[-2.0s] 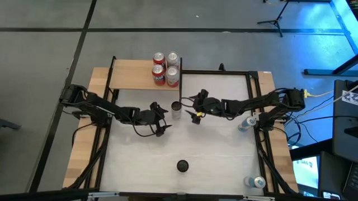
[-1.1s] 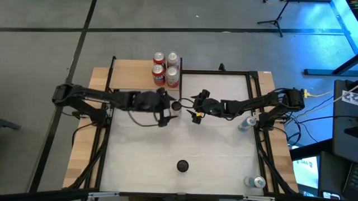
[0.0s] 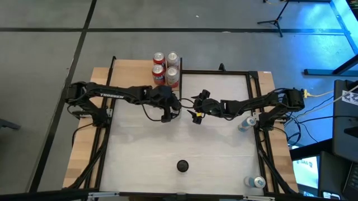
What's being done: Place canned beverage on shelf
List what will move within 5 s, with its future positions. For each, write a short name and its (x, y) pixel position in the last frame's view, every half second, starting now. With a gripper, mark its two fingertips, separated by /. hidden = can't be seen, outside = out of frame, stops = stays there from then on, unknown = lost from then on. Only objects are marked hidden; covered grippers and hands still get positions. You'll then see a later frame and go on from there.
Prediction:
silver can with black lid: (177, 110) (176, 110) (162, 105) (147, 94) (142, 79) (143, 68) (144, 63) (145, 62) (145, 60) stops
robot's left gripper: (179, 102)/(179, 114) (179, 105)/(179, 113) (169, 105)/(168, 114) (146, 84)/(148, 94) (142, 67)/(144, 77) (141, 55)/(144, 64) (144, 54)/(146, 61) (146, 54)/(147, 62) (147, 52)/(149, 63) (144, 42)/(148, 54) (152, 67)/(152, 80)
robot's right gripper: (188, 109)/(192, 98) (188, 109)/(192, 98) (187, 112)/(190, 100) (187, 112)/(190, 100) (187, 118)/(189, 106) (187, 123)/(189, 111) stops

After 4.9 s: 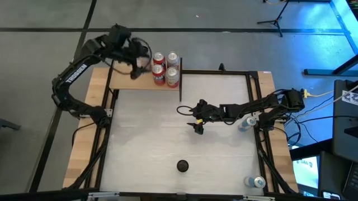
silver can with black lid: (183, 166) (183, 166) (183, 166) (183, 166) (183, 166) (183, 166) (183, 166) (181, 166) (158, 145) (141, 112) (137, 90)
robot's left gripper: (150, 57)/(152, 70) (161, 98)/(161, 113) (171, 134)/(172, 150) (181, 153)/(181, 170) (185, 156)/(186, 172) (185, 158)/(186, 174) (186, 159)/(186, 174) (183, 162)/(183, 172) (161, 139)/(162, 151) (139, 107)/(141, 118) (135, 80)/(137, 91)
robot's right gripper: (187, 123)/(190, 111) (192, 128)/(193, 115) (196, 142)/(196, 129) (200, 151)/(200, 137) (200, 152)/(201, 139) (199, 152)/(201, 139) (199, 152)/(201, 139) (199, 152)/(201, 139) (199, 149)/(201, 135) (196, 136)/(200, 124) (194, 124)/(199, 112)

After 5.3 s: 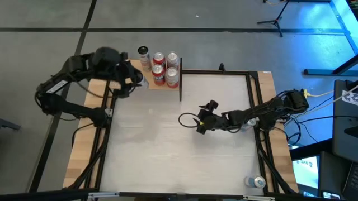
silver can with black lid: (140, 80) (142, 70) stops
robot's left gripper: (140, 72)/(141, 83) (143, 61)/(143, 71) (143, 62)/(143, 70) (144, 63)/(145, 71) (144, 61)/(145, 73) (141, 53)/(144, 66) (150, 82)/(144, 94) (157, 111)/(152, 124) (159, 114)/(159, 126) stops
robot's right gripper: (194, 118)/(199, 107) (194, 117)/(199, 106) (193, 120)/(198, 108) (193, 120)/(198, 108) (193, 120)/(198, 108) (193, 120)/(198, 108) (192, 122)/(196, 110) (207, 119)/(212, 107) (223, 120)/(231, 109) (232, 118)/(242, 109) (239, 119)/(249, 110)

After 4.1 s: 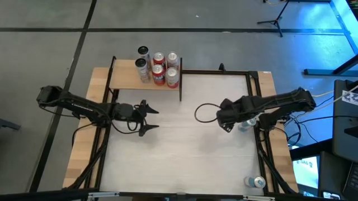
blue and white can: (247, 124) (247, 124) (247, 124) (247, 124) (247, 124) (242, 125) (218, 123) (190, 123) (178, 126) (180, 128) (184, 130)
robot's left gripper: (159, 114)/(159, 126) (159, 113)/(160, 126) (159, 113)/(159, 126) (159, 113)/(159, 126) (159, 113)/(160, 126) (159, 113)/(160, 125) (160, 113)/(160, 125) (160, 116)/(160, 128) (162, 120)/(163, 132) stops
robot's right gripper: (227, 120)/(235, 109) (233, 118)/(243, 108) (240, 120)/(250, 112) (244, 124)/(254, 116) (243, 127)/(253, 119) (244, 127)/(250, 123) (221, 124)/(225, 118) (192, 123)/(194, 116) (182, 126)/(182, 118) (188, 126)/(189, 118) (189, 129)/(190, 121)

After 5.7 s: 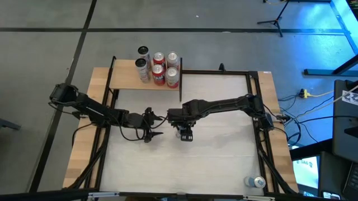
blue and white can: (181, 132) (182, 130) (182, 130) (182, 130) (182, 130) (182, 130) (181, 131) (163, 120) (137, 96) (130, 80) (133, 74)
robot's left gripper: (163, 121)/(163, 133) (163, 121)/(163, 133) (164, 122)/(164, 134) (170, 122)/(169, 135) (180, 121)/(179, 134) (186, 120)/(185, 133) (186, 123)/(185, 132) (174, 118)/(173, 127) (134, 90)/(136, 98) (127, 72)/(131, 80) (132, 67)/(135, 73)
robot's right gripper: (184, 132)/(185, 123) (184, 133)/(184, 121) (194, 135)/(194, 124) (206, 127)/(209, 118) (203, 128)/(205, 119) stops

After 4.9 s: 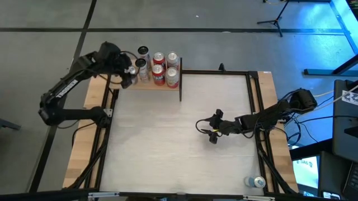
blue and white can: (133, 75) (133, 70) (131, 66) (131, 64) stops
robot's left gripper: (132, 68)/(135, 74) (132, 63)/(135, 69) (130, 58)/(133, 64) (131, 55)/(134, 61) (130, 54)/(134, 61) (127, 49)/(133, 59) (125, 46)/(131, 57) (137, 80)/(138, 93) (151, 107)/(148, 120) (156, 113)/(154, 127) (162, 124)/(158, 139)
robot's right gripper: (201, 129)/(204, 120) (201, 129)/(204, 120) (201, 129)/(204, 120) (201, 129)/(204, 120) (201, 129)/(204, 120) (201, 129)/(204, 120) (200, 129)/(203, 121) (197, 129)/(199, 120) (206, 136)/(208, 126) (219, 148)/(224, 139) (238, 172)/(249, 166)

